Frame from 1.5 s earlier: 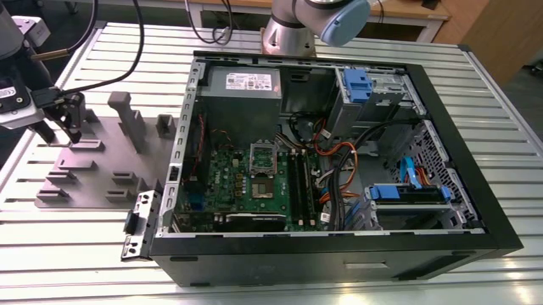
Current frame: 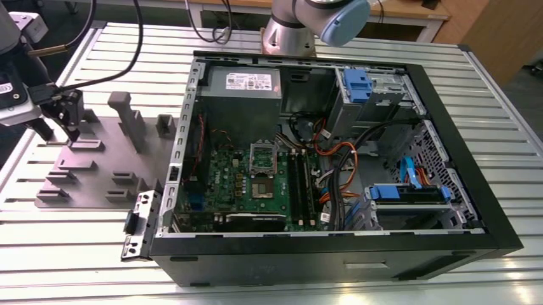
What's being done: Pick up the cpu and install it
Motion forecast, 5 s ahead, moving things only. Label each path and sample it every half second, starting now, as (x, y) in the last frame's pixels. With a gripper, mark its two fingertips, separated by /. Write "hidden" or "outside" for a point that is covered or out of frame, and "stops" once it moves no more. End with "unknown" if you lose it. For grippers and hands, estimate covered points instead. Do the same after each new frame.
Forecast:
square silver CPU: (59, 137) (58, 137) (57, 136) (56, 135) (55, 134) (54, 133) (53, 132) (52, 131) stops
gripper: (78, 145)/(56, 145) (78, 144)/(55, 144) (77, 143)/(54, 143) (76, 142)/(53, 142) (75, 141)/(52, 141) (74, 140)/(51, 140) (73, 139)/(50, 139) stops

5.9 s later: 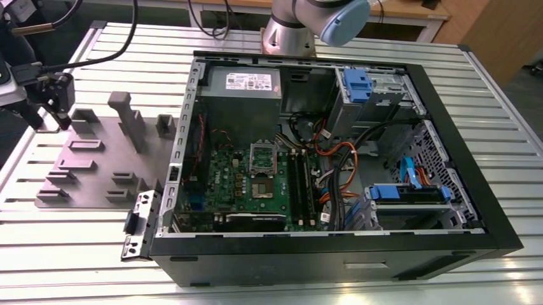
square silver CPU: (48, 126) (48, 125) (48, 125) (48, 125) (47, 123) (46, 122) (45, 121) (44, 119) (42, 116) (39, 113) (35, 109)
gripper: (69, 134)/(45, 134) (68, 133)/(44, 133) (68, 132)/(44, 132) (68, 132)/(45, 132) (68, 132)/(45, 132) (68, 131)/(44, 131) (67, 130)/(42, 130) (65, 128)/(41, 128) (63, 125)/(38, 125) (60, 121)/(35, 121) (57, 118)/(31, 117)

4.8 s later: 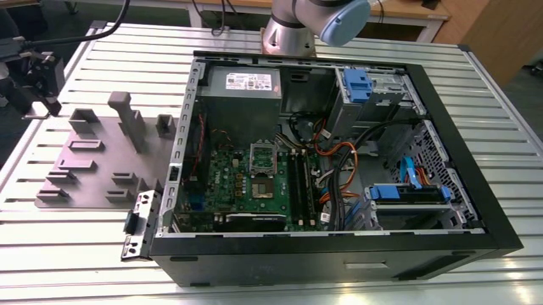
square silver CPU: (36, 111) (33, 107) (30, 103) (27, 99) (24, 96) (20, 91) (16, 87) (13, 82) (9, 76) (5, 72) (3, 69)
gripper: (58, 119)/(33, 119) (55, 116)/(29, 116) (52, 112)/(26, 112) (49, 108)/(22, 108) (46, 105)/(19, 105) (43, 101)/(16, 101) (40, 97)/(12, 97) (36, 93)/(7, 92) (32, 88)/(3, 88) (29, 84)/outside (26, 81)/outside

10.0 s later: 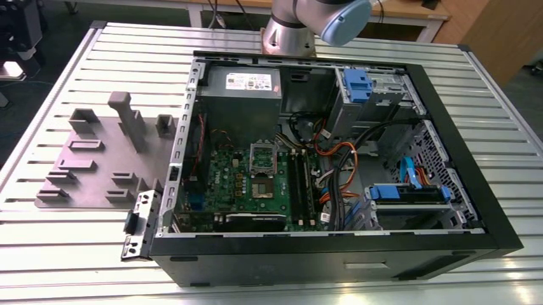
square silver CPU: (10, 70) (11, 71) (10, 72) (12, 72) (14, 72) (14, 72) (16, 72) (19, 72) stops

